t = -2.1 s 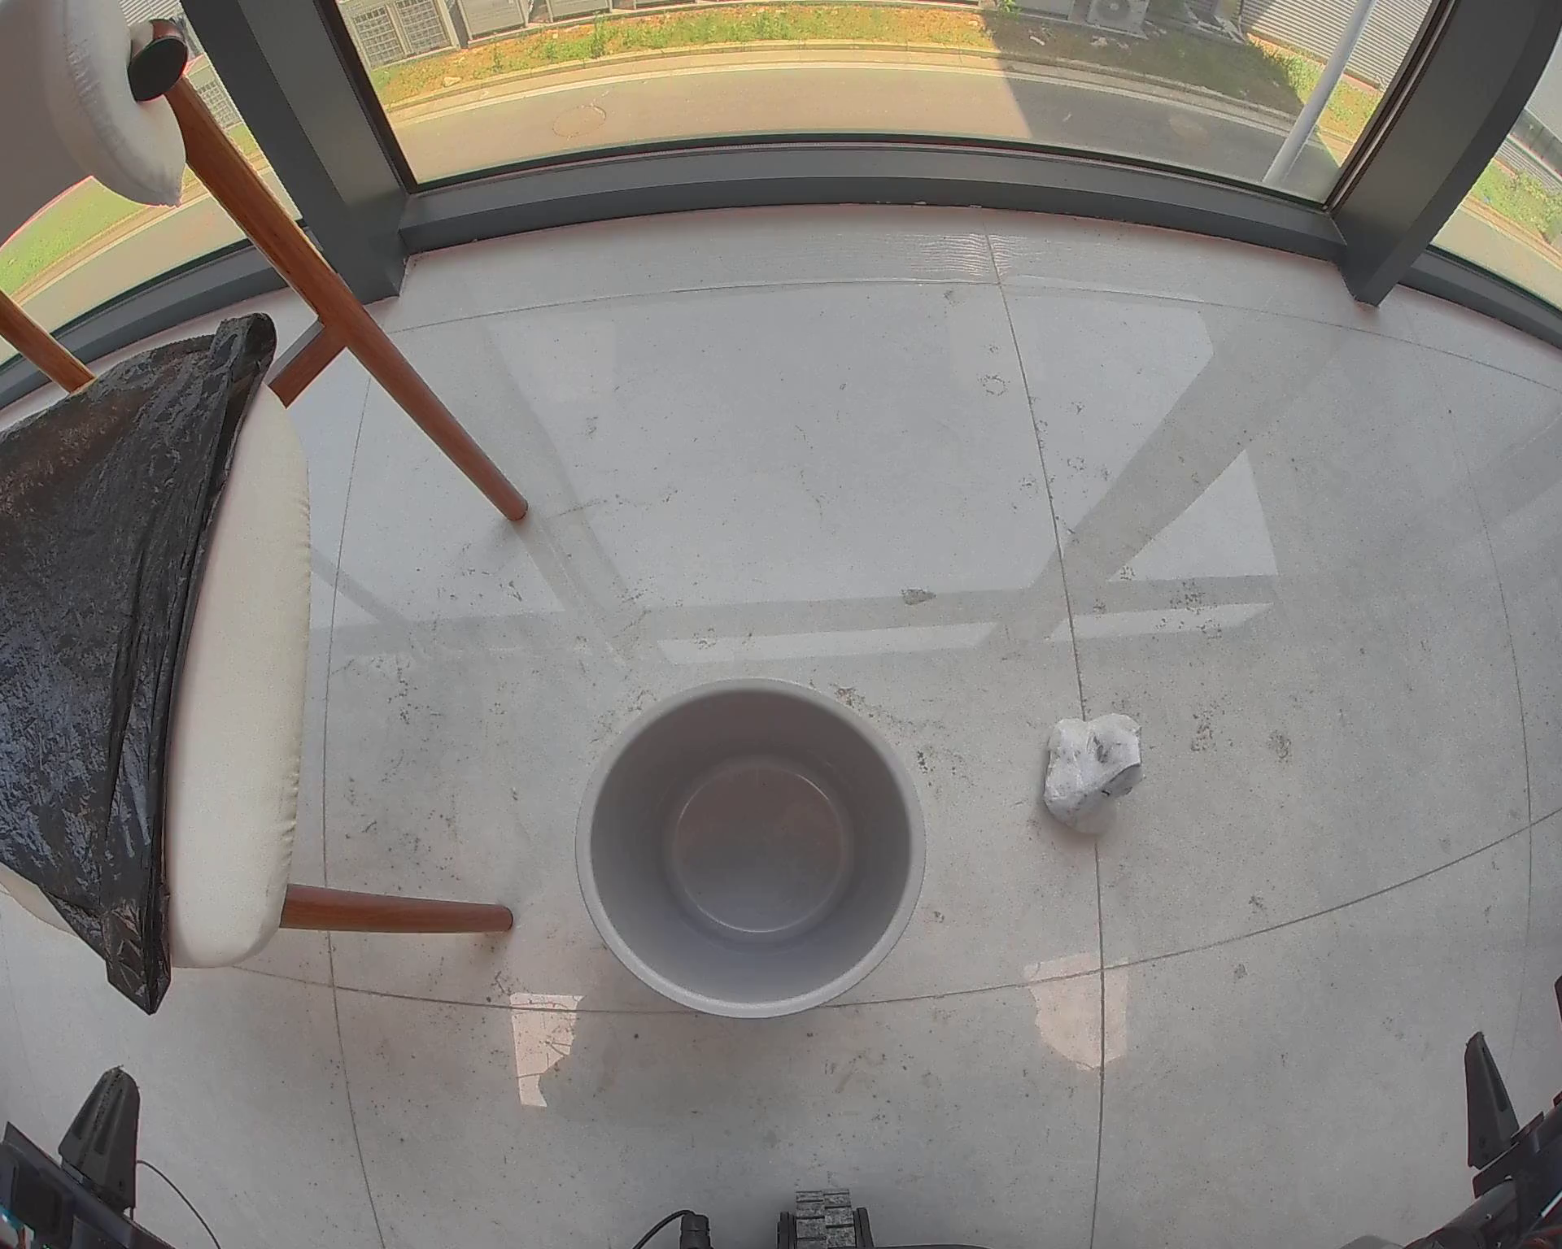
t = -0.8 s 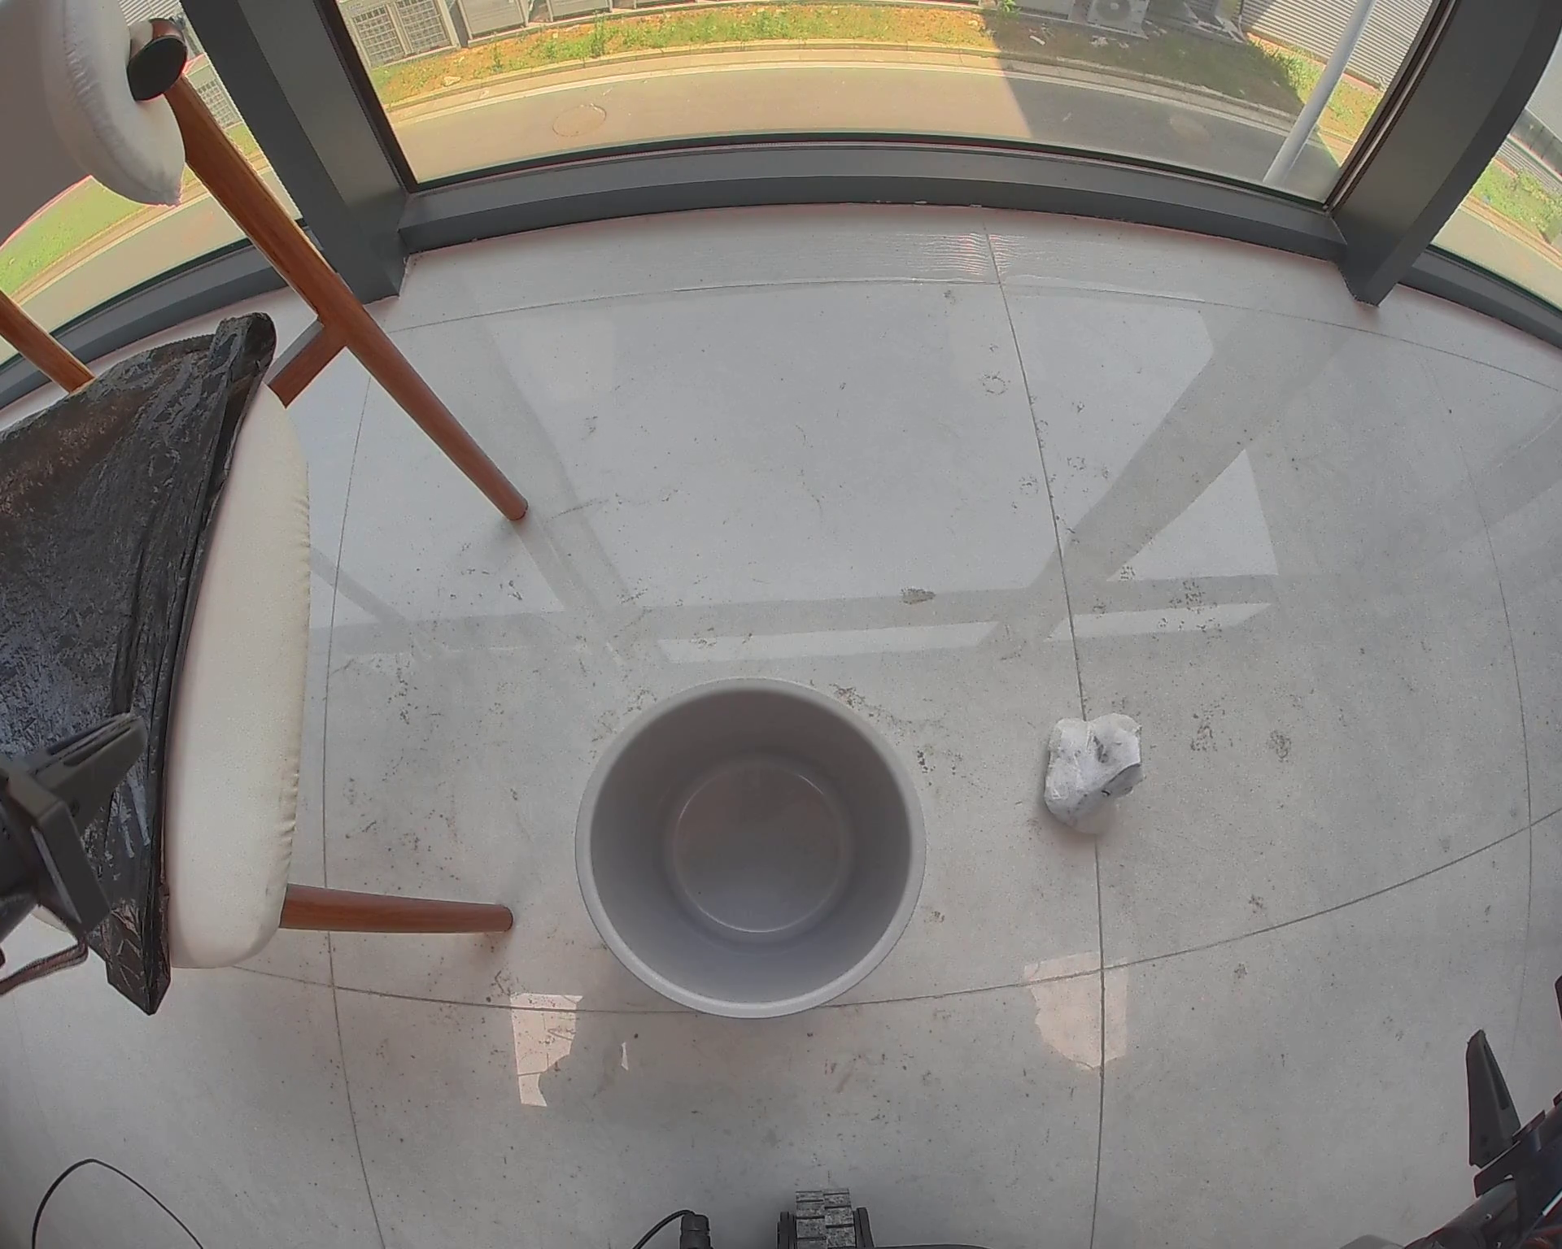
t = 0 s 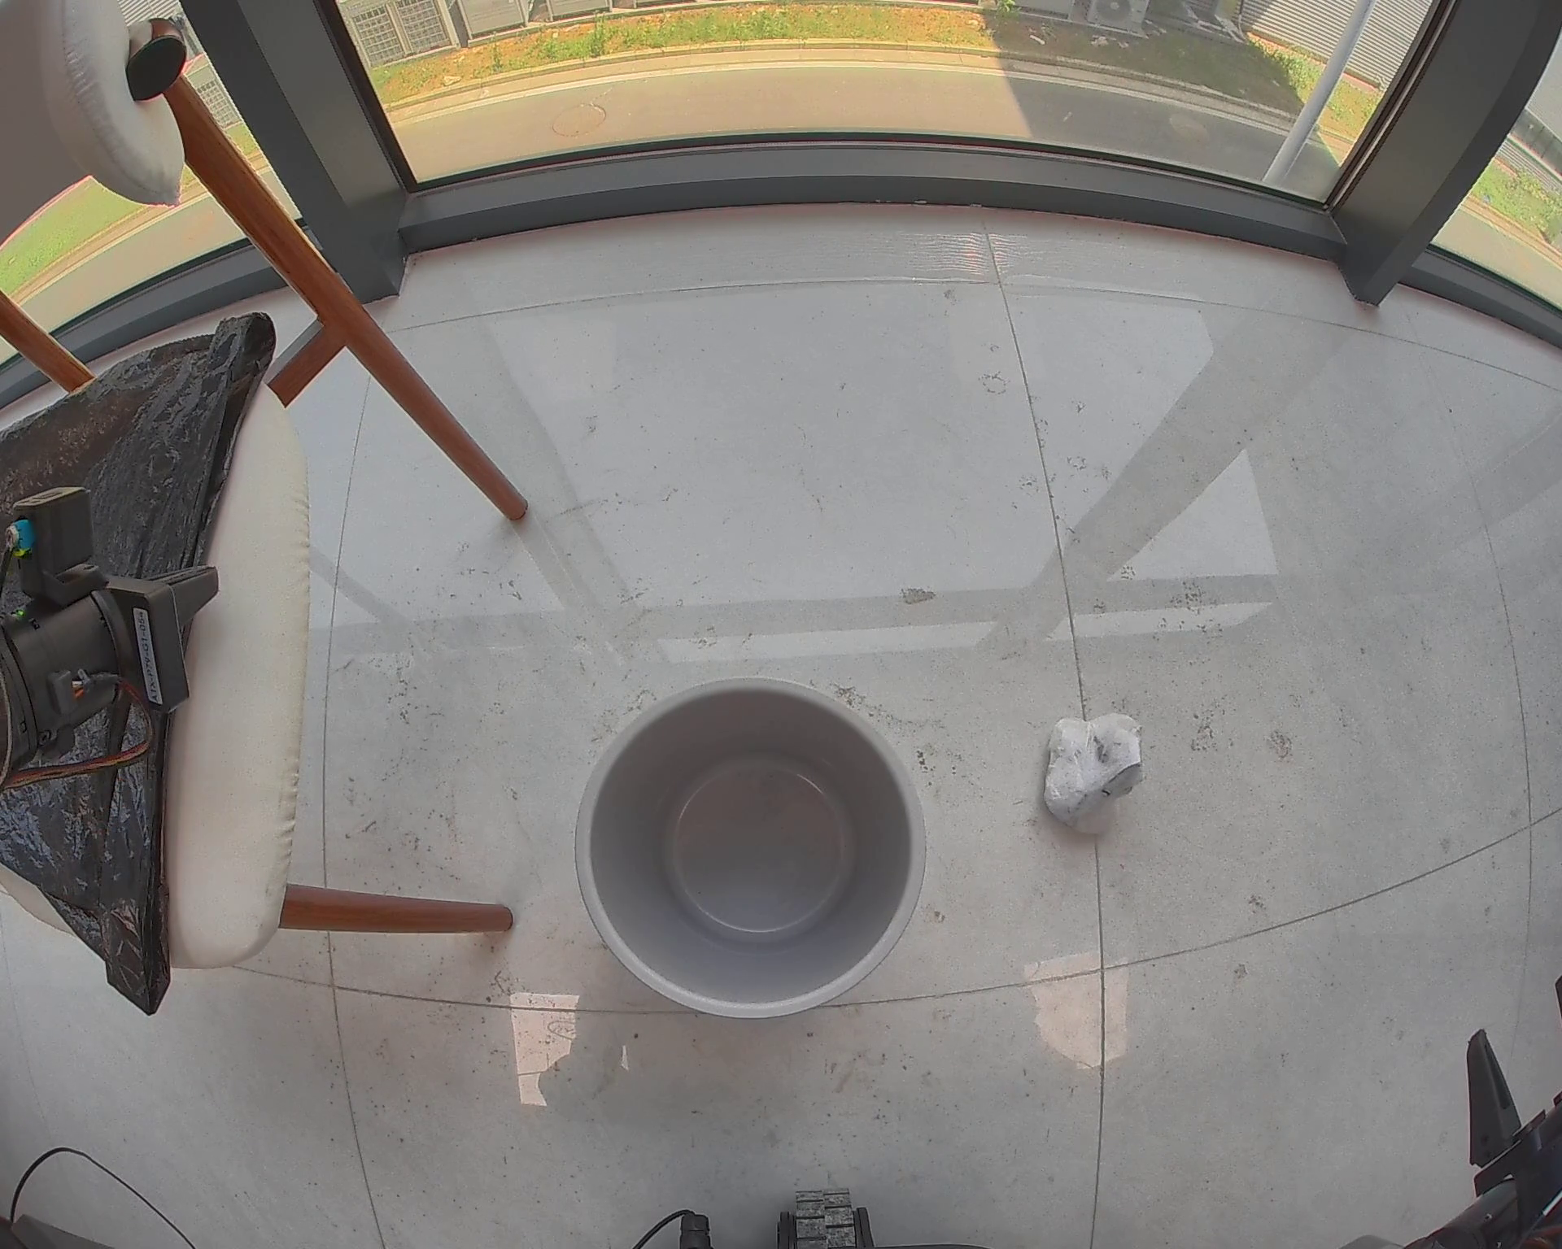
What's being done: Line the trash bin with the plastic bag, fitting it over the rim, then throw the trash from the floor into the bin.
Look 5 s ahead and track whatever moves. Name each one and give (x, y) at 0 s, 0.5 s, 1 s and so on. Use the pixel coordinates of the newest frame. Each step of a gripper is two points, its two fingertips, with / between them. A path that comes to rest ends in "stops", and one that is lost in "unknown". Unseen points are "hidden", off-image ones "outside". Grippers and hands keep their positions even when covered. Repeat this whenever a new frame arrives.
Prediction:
robot's left gripper: (202, 579)/(209, 580) (150, 558)/(266, 566) (139, 581)/(253, 586) (143, 610)/(255, 614) (150, 617)/(259, 621) (152, 605)/(252, 599) (141, 610)/(227, 599) (150, 605)/(217, 586) (150, 602)/(215, 581) (152, 591)/(201, 574) (158, 582)/(188, 572)

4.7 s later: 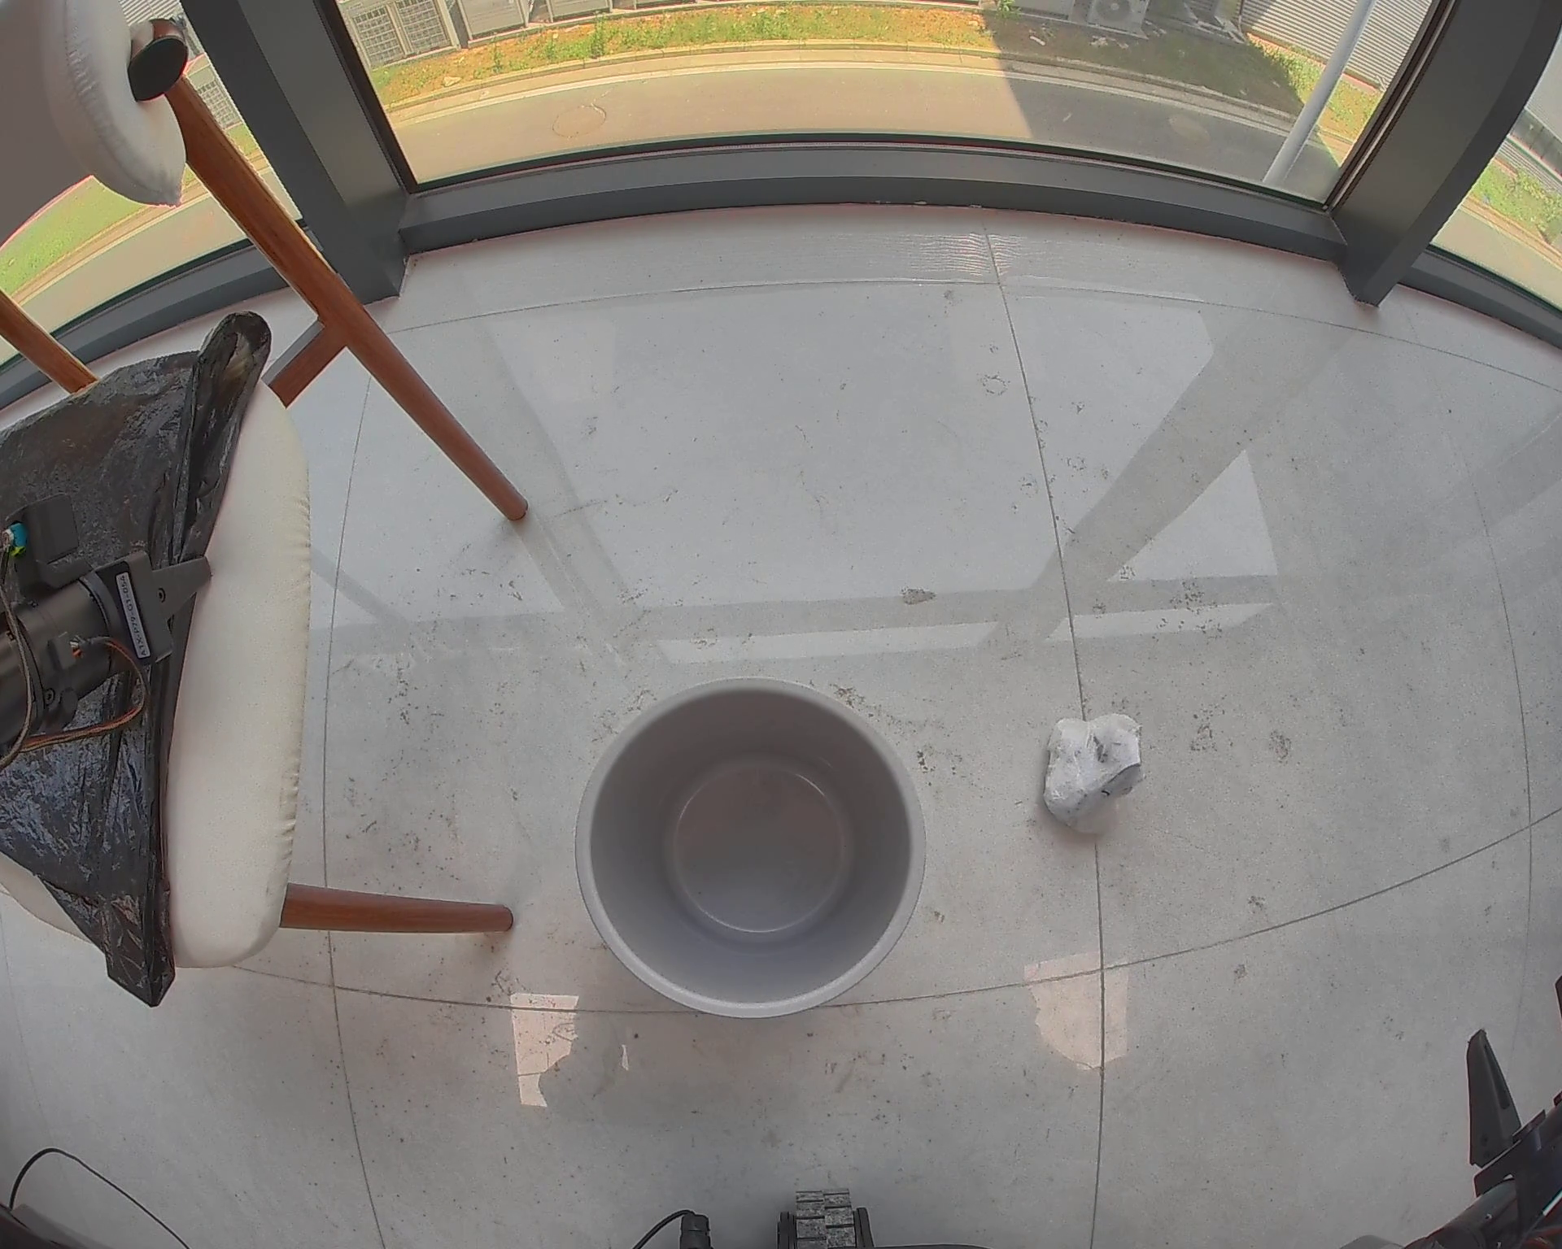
black plastic bag: (107, 642) (105, 639) (103, 635) (122, 653) (162, 665) (229, 564) (346, 451) (519, 501) (616, 610) (669, 699) (636, 694)
robot's left gripper: (154, 587)/(196, 572) (161, 580)/(185, 572) (168, 557)/(174, 555) (198, 574)/(202, 570) (235, 582)/(237, 577) (155, 632)/(138, 622) (12, 605)/outside (119, 738)/(67, 725) (395, 711)/(363, 701) (426, 717)/(411, 711) (493, 653)/(485, 648)

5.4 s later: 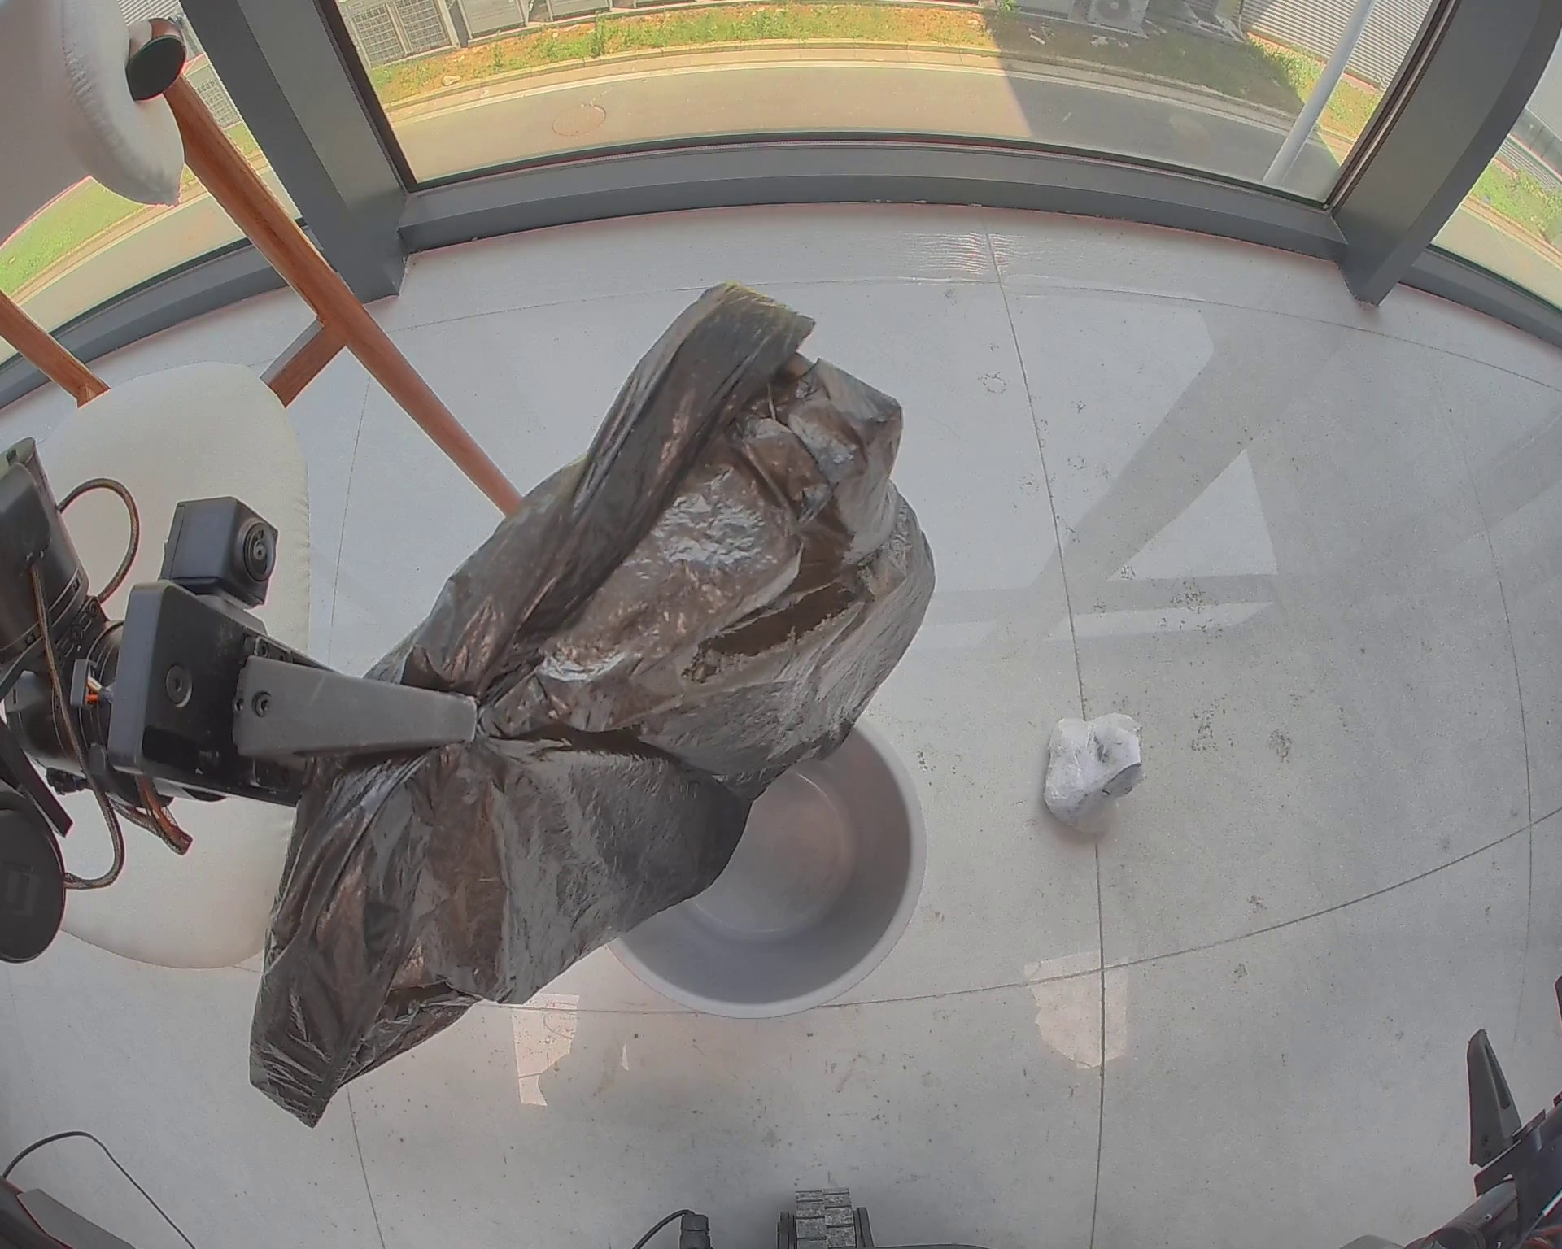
black plastic bag: (610, 707) (633, 742) (657, 776) (673, 820) (660, 790) (666, 788) (675, 796) (682, 798) stops
robot's left gripper: (482, 703)/(474, 699) (502, 776)/(497, 773) (638, 732)/(641, 728) (667, 818)/(674, 816) (627, 809)/(634, 809) (613, 804)/(621, 807) (624, 832)/(632, 836) (634, 825)/(642, 829) (650, 809)/(659, 814) (668, 801)/(677, 806) (667, 797)/(675, 802)
robot's right gripper: (1477, 1039)/(1558, 988) (1477, 1039)/(1558, 988) (1477, 1039)/(1558, 988) (1476, 1040)/(1557, 989) (1477, 1039)/(1557, 989) (1484, 1032)/outside (1517, 935)/(1558, 881) (1250, 811)/(1306, 781) (763, 738)/(919, 800) (697, 750)/(853, 811) (703, 644)/(848, 720)

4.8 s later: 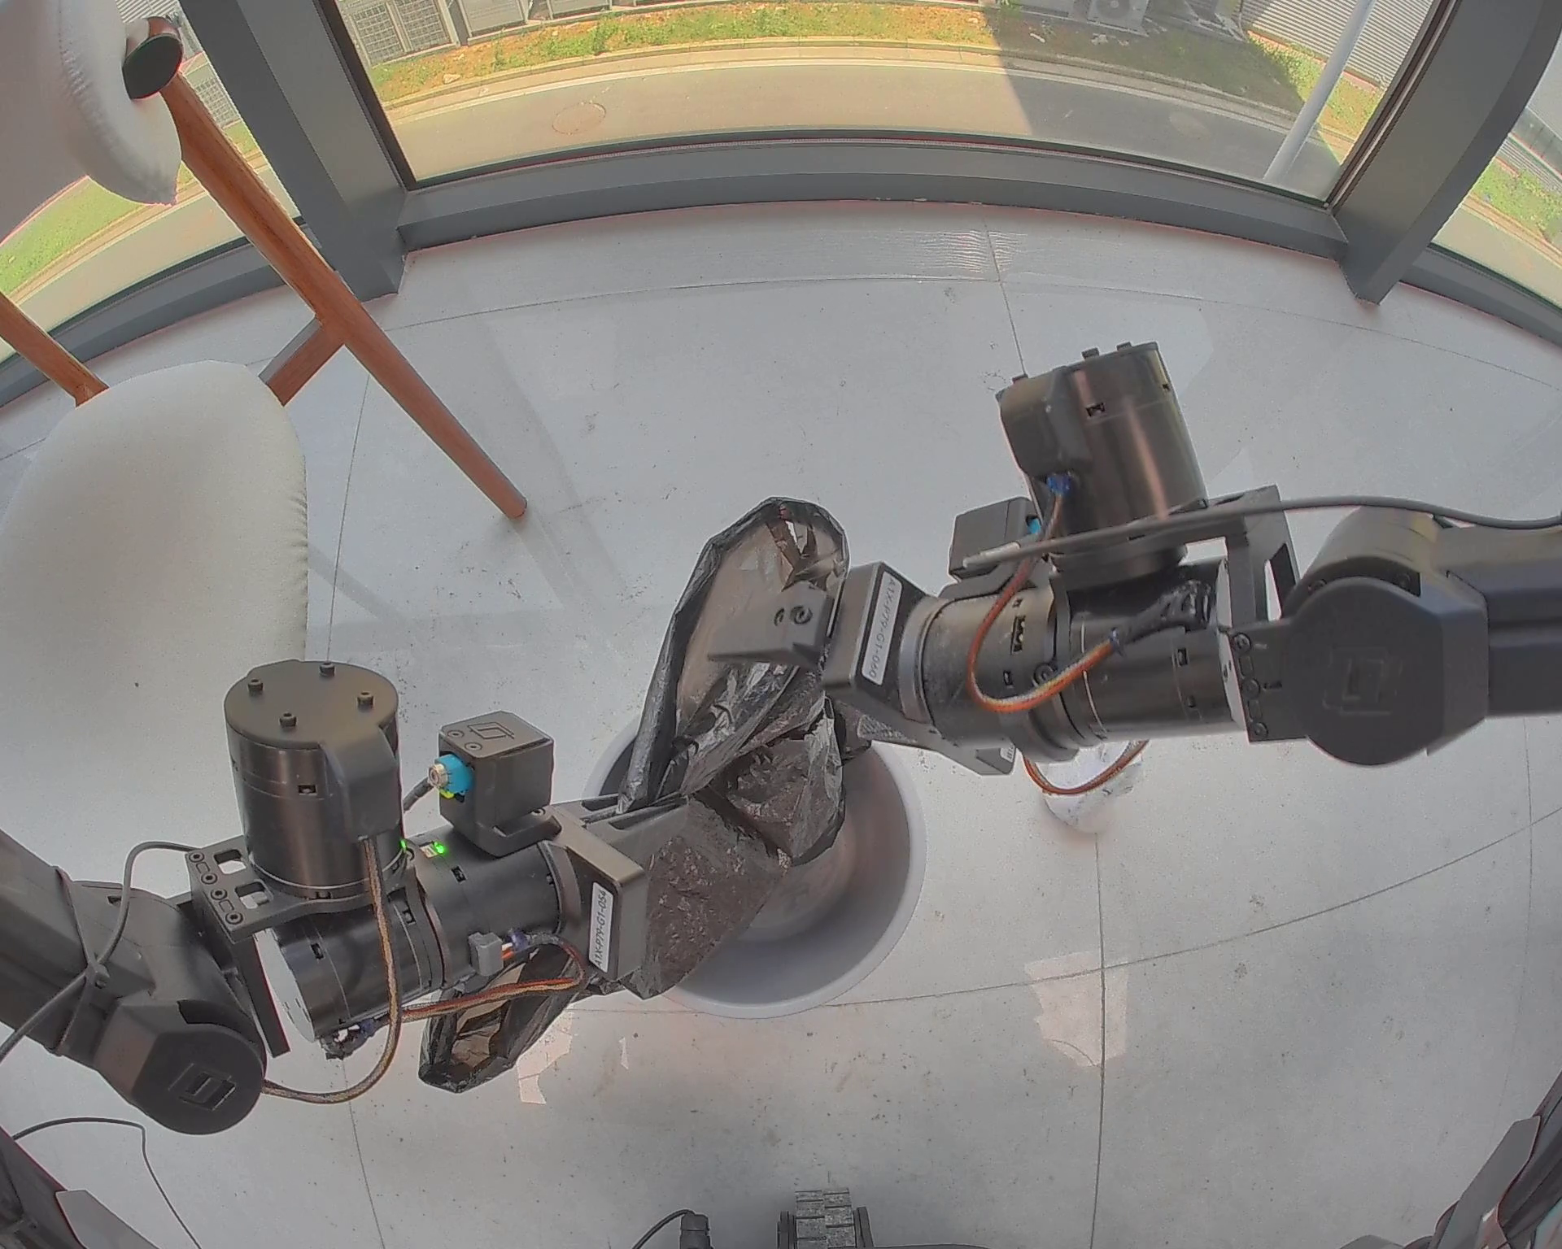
black plastic bag: (691, 798) (691, 788) (695, 798) (699, 792) (711, 764) (724, 739) (730, 751) (747, 778) (759, 771) (769, 769) (781, 768)
robot's left gripper: (666, 799)/(674, 804) (669, 785)/(678, 789) (670, 788)/(679, 792) (629, 766)/(765, 832) (587, 719)/(727, 767) (549, 671)/(684, 684) (554, 696)/(685, 719) (489, 636)/(612, 644) (521, 809)/(644, 812) (536, 813)/(656, 719) (630, 850)/(716, 773)
robot's right gripper: (715, 657)/(861, 733) (724, 668)/(809, 709) (764, 715)/(771, 718) (782, 720)/(789, 723) (794, 724)/(801, 726) (818, 750)/(825, 753) (828, 800)/(835, 802) (855, 909)/(861, 907) (907, 873)/(914, 871) (897, 856)/(903, 854) (880, 841)/(886, 839)

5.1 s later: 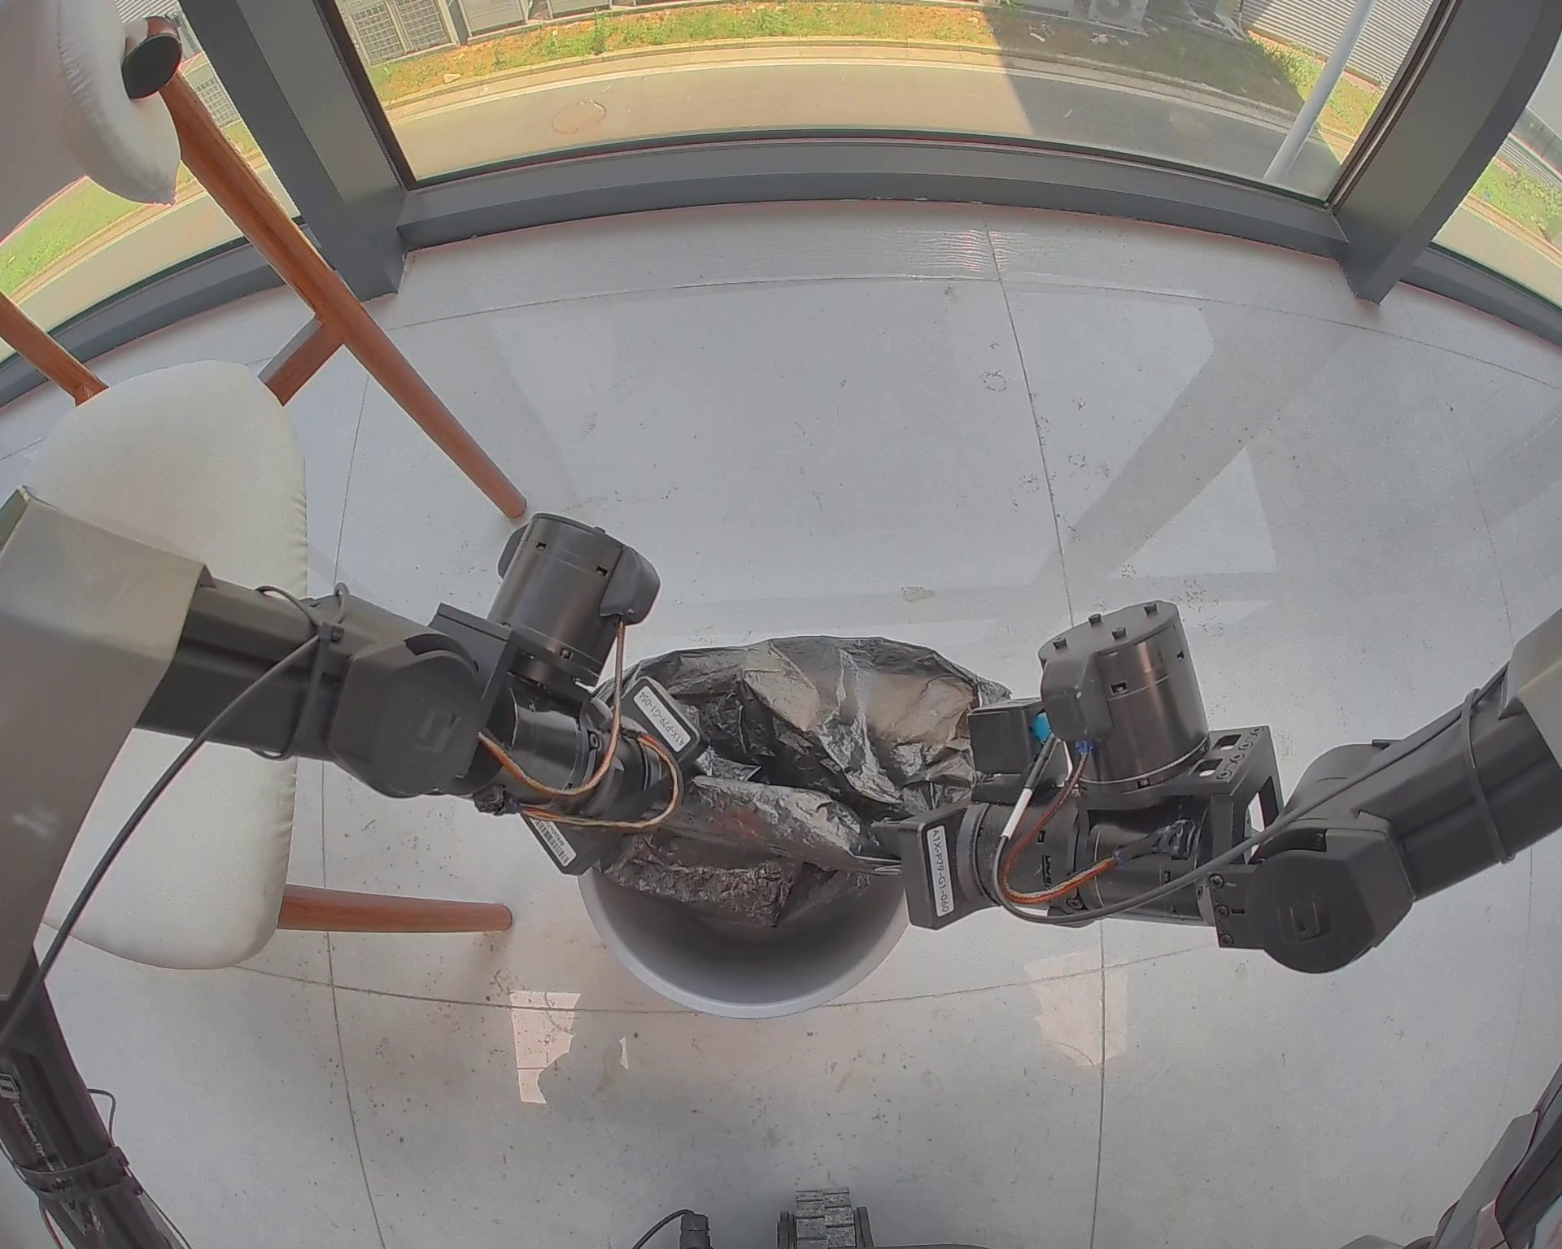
black plastic bag: (783, 768) (790, 763) (804, 755) (789, 787) (780, 825) (766, 847) (752, 861) stops
robot's left gripper: (650, 817)/(691, 776) (663, 785)/(667, 781) (722, 747)/(727, 742) (701, 839)/(706, 835) (664, 945)/(669, 941) (628, 965)/(634, 962) (600, 1029)/(626, 1015) (503, 1026)/(616, 961) (521, 963)/(632, 872) (550, 894)/(646, 790) (529, 825)/(615, 711)
robot's right gripper: (879, 840)/(885, 838) (933, 794)/(939, 793) (948, 708)/(954, 708) (925, 804)/(930, 804) (918, 912)/(924, 911) (882, 1001)/(980, 974) (902, 952)/(1026, 927) (1035, 821)/(1146, 824) (1095, 778)/(1192, 790) (1087, 760)/(1174, 767) (1090, 757)/(1110, 759)

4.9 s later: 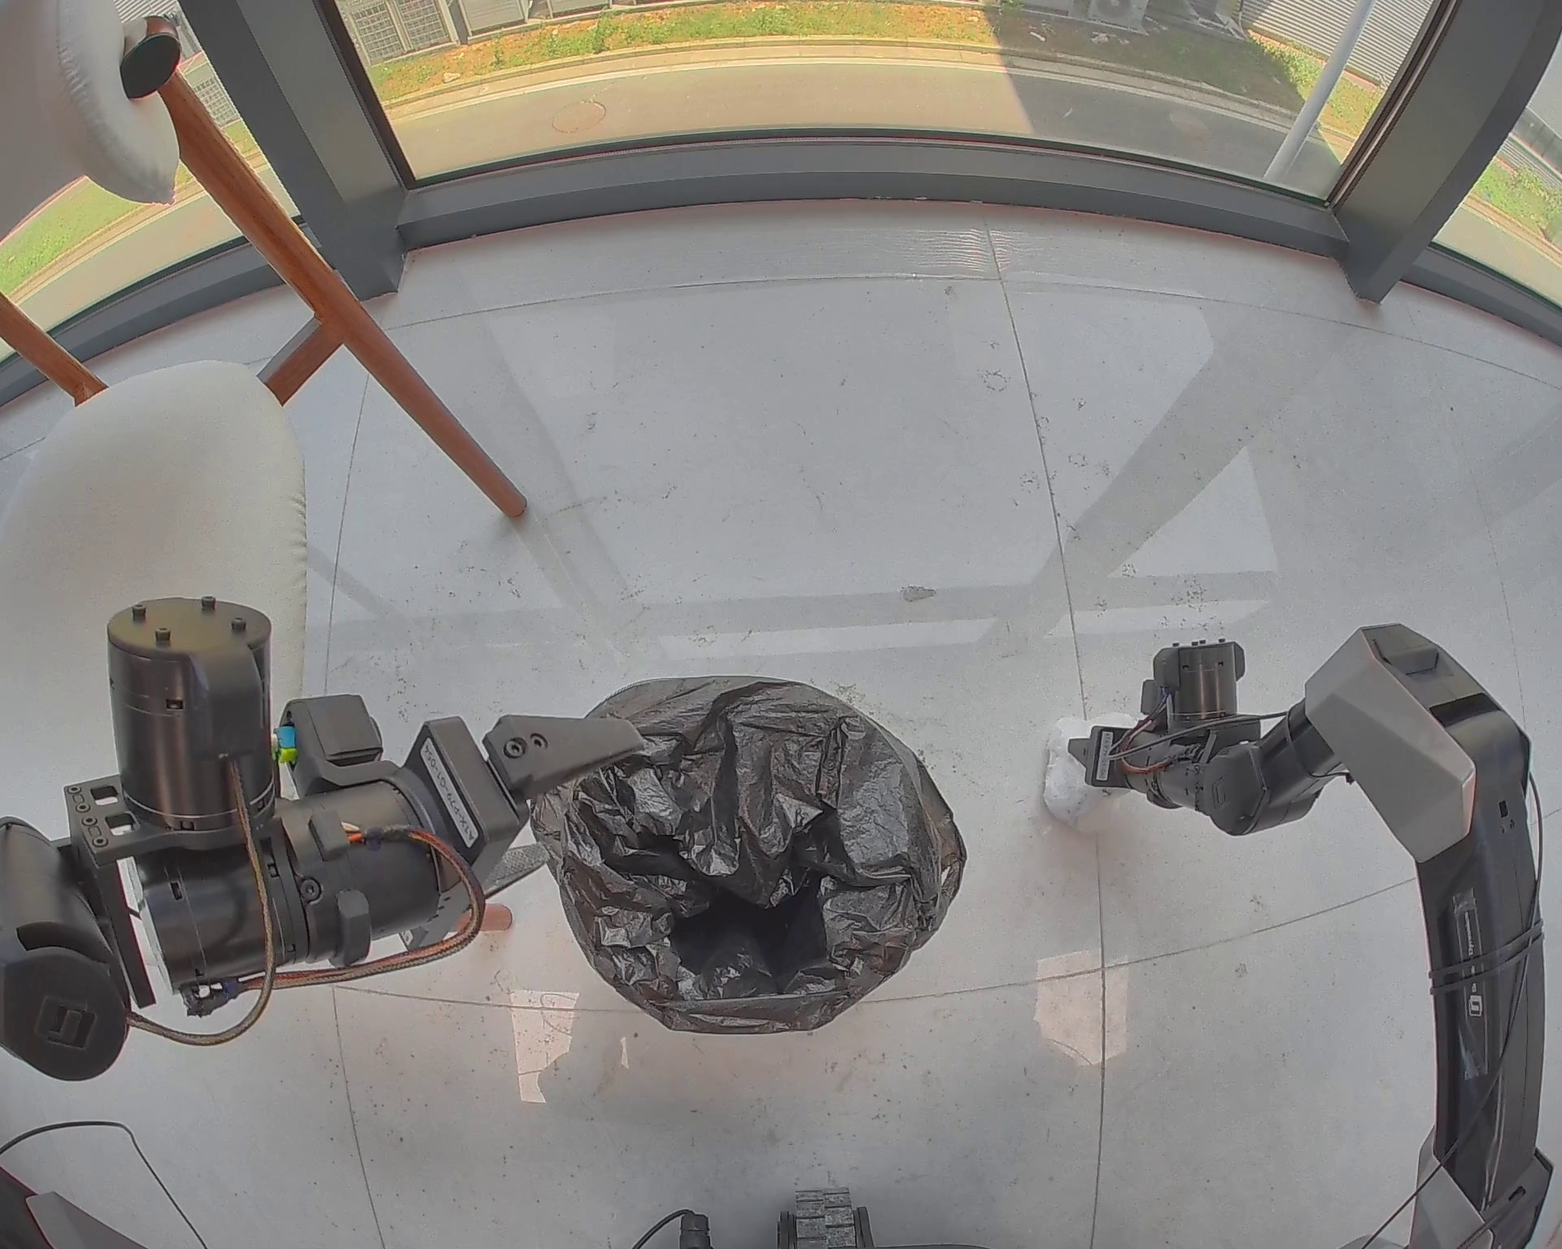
crumpled white trash: (1091, 771) (1103, 729) (1023, 683) (870, 750) (783, 820) (757, 849) stops
robot's left gripper: (539, 851)/(629, 740) (498, 736)/(570, 612) (440, 600)/(500, 474) (337, 435)/(385, 300) (322, 456)/(367, 324) (248, 456)/(269, 324) (144, 663)/(125, 644) (98, 999)/(194, 1067) (131, 1073)/(238, 1180) (74, 1059)/(158, 1088) (40, 1058)/(122, 1058)
robot's right gripper: (1076, 749)/(1127, 753) (1111, 709)/(1119, 710) (1036, 626)/(1046, 626) (866, 747)/(879, 742) (742, 723)/(859, 681) (1160, 367)/(1252, 420) (1556, 604)/outside (1542, 952)/outside (1471, 1045)/(1553, 991) stops

